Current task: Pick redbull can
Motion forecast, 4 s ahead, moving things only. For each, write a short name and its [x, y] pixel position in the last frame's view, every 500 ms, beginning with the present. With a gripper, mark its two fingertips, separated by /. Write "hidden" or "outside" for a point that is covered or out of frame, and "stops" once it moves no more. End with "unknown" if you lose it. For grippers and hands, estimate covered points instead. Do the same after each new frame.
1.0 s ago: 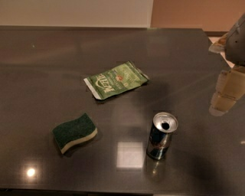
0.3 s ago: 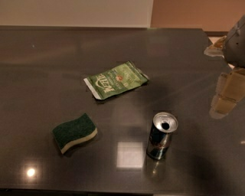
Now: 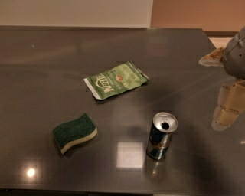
Red Bull can: [162, 136] [162, 136] [162, 136] [162, 136] [160, 135] [159, 134] [157, 132] [155, 118] [155, 93]
robot gripper: [199, 62]/[218, 129] [185, 79]/[211, 151] [173, 88]/[201, 162] [160, 92]/[190, 168] [154, 99]/[179, 162] [151, 106]/[168, 150] [149, 114]/[158, 138] [146, 96]/[155, 122] [145, 69]/[155, 96]

